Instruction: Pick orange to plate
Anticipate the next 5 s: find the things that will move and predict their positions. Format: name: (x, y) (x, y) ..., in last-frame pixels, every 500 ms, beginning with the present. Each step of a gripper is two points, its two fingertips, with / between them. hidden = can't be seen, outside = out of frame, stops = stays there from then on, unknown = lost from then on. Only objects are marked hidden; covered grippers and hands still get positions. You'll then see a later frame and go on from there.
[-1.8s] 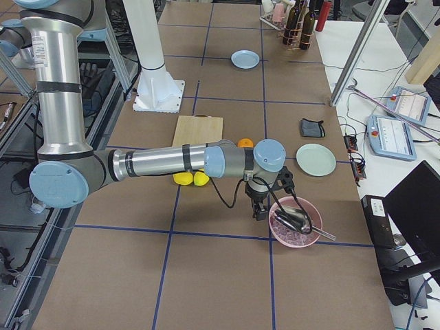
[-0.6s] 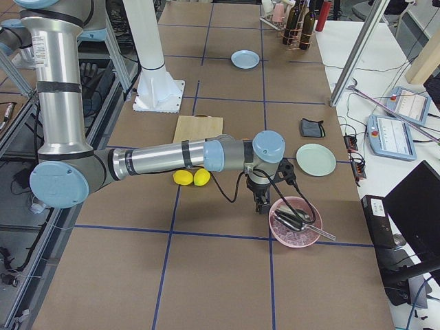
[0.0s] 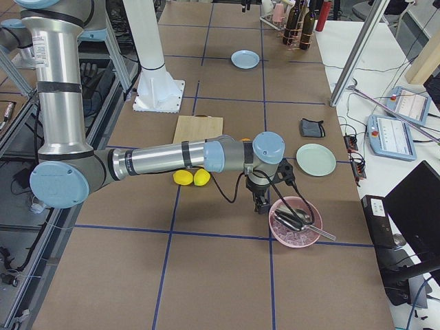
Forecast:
light blue plate: (245, 59) (245, 59) (245, 59) (246, 60) (249, 62) (251, 68) (247, 81) (243, 95) stops
robot's left gripper: (246, 13)/(242, 15) (245, 38)/(244, 42) (244, 49)/(244, 54) (244, 53)/(243, 56) (244, 55)/(244, 55) (249, 64)/(249, 64) (243, 85)/(243, 85) (240, 89)/(241, 89) (241, 81)/(243, 84) (241, 75)/(243, 77) (240, 74)/(243, 77)
robot's right gripper: (249, 187)/(257, 209) (248, 186)/(257, 208) (248, 186)/(257, 207) (248, 186)/(257, 207) (248, 185)/(257, 206) (250, 179)/(260, 200) (250, 178)/(261, 198) (248, 176)/(259, 195) (248, 157)/(256, 176) (249, 135)/(253, 151) (246, 134)/(248, 149)

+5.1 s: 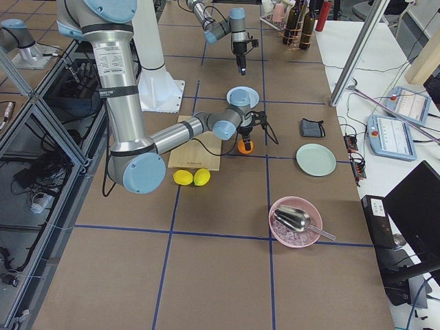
orange: (245, 146) (245, 146) (245, 145) (246, 124) (246, 103) (245, 94) (242, 96) hidden hidden hidden hidden
robot's left gripper: (240, 74)/(243, 77) (240, 74)/(242, 77) (240, 74)/(242, 77) (240, 71)/(242, 73) (240, 59)/(242, 60) (240, 58)/(243, 58) (240, 58)/(243, 59) (240, 57)/(243, 57) (241, 52)/(242, 54) (250, 32)/(247, 36) outside/(249, 4)
robot's right gripper: (245, 135)/(248, 150) (244, 138)/(247, 153) (245, 139)/(247, 152) (249, 126)/(251, 138) (249, 94)/(247, 105) (244, 91)/(242, 102) (242, 92)/(241, 103) (244, 87)/(242, 100) (247, 85)/(245, 100) (265, 113)/(264, 132) (267, 159)/(272, 180)

